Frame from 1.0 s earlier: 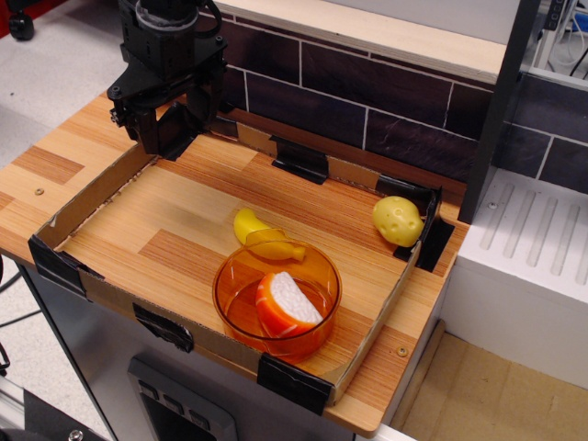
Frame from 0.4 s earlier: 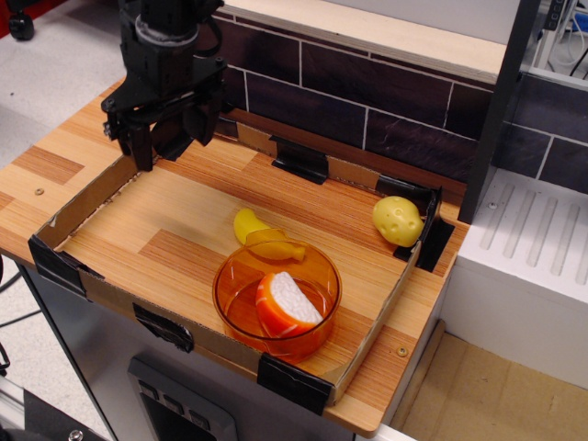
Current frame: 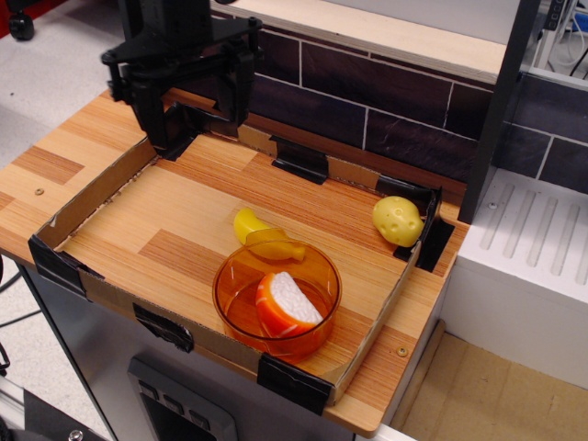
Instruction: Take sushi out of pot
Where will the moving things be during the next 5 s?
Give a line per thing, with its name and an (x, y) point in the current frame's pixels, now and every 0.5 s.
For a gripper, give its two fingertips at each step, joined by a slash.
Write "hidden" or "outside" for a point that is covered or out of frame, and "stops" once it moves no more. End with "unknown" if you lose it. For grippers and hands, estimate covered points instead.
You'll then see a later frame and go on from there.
salmon sushi toy: (288, 306) (288, 306) (288, 306) (288, 306) (288, 306) (290, 304) (289, 299) (262, 201) (214, 157) (208, 162) (203, 164)
black robot gripper: (160, 148)/(236, 123) (206, 236)/(295, 213) (246, 302)/(328, 265) (250, 318)/(327, 281) (248, 327)/(322, 292) (259, 320)/(309, 294) (254, 310)/(307, 283) (226, 213)/(279, 185) (184, 168)/(229, 141) (182, 172)/(223, 148) (180, 174)/(219, 152)

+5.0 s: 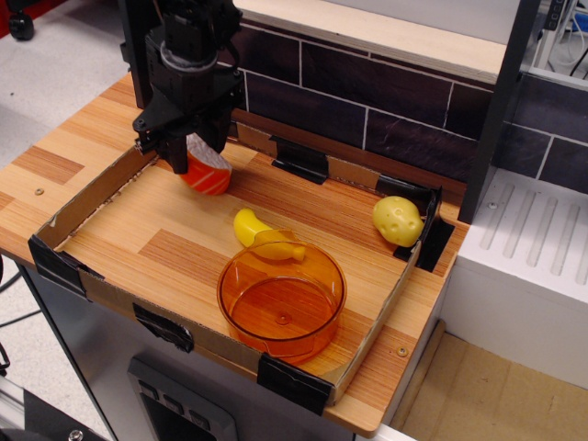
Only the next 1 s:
black robot gripper: (180, 174)/(219, 152) (175, 182)/(224, 156) (149, 130)/(204, 105)

